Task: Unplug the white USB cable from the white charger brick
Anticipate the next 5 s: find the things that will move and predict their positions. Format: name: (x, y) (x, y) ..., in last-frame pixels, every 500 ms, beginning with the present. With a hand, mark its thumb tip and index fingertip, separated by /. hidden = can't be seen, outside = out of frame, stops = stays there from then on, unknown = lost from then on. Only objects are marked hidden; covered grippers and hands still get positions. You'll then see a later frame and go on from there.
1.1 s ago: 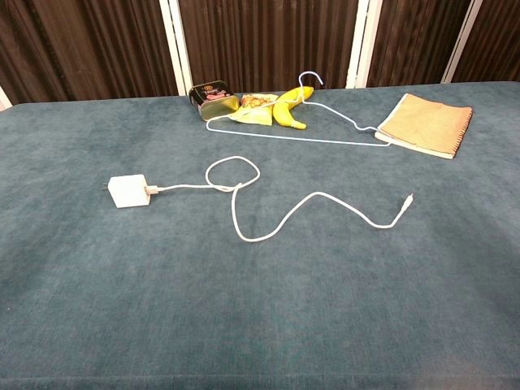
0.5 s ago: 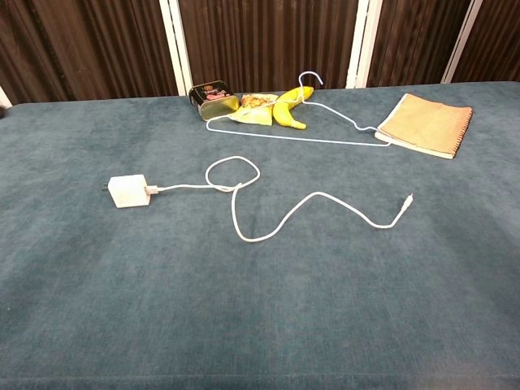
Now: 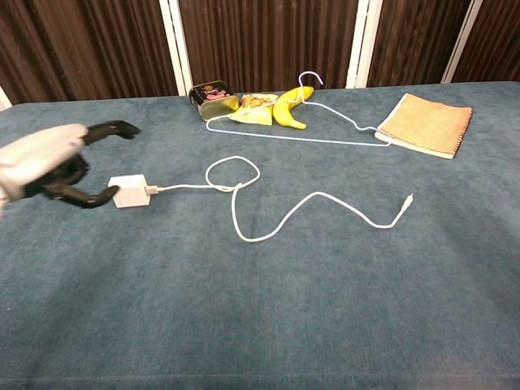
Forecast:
white charger brick: (129, 191) (129, 191) (130, 190) (136, 187) (140, 179) (140, 174) (158, 176) (169, 176) (170, 174) (168, 173) (167, 170)
white USB cable: (274, 198) (274, 198) (274, 198) (275, 198) (278, 202) (280, 212) (286, 215) (291, 216) stops
left hand: (117, 188)/(139, 132) (142, 192)/(157, 156) (135, 197)/(147, 174) (141, 195)/(149, 174) (146, 188)/(155, 164) (145, 184)/(157, 158) (164, 187)/(175, 159) (175, 186)/(186, 158) (178, 185)/(190, 156) (178, 183)/(189, 155) (177, 180)/(188, 152)
right hand: outside outside outside outside outside (320, 177)/(313, 126) (237, 163)/(242, 131) (211, 171)/(220, 149) (199, 177)/(207, 159) (193, 177)/(201, 163) (192, 174)/(201, 161)

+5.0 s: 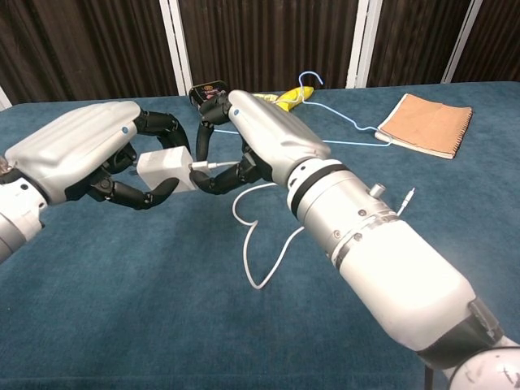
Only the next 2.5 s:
white charger brick: (167, 170) (166, 170) (153, 179) (145, 214) (149, 223) (149, 223)
white USB cable: (293, 214) (295, 219) (313, 220) (337, 222) (346, 231) (346, 231)
left hand: (177, 180)/(188, 152) (172, 180)/(185, 152) (159, 189)/(172, 164) (148, 221)/(162, 200) (133, 218)/(155, 189) (102, 186)/(132, 137)
right hand: (192, 174)/(201, 161) (209, 167)/(222, 158) (264, 178)/(275, 169) (334, 200)/(336, 183) (366, 181)/(342, 124) (431, 195)/(395, 112)

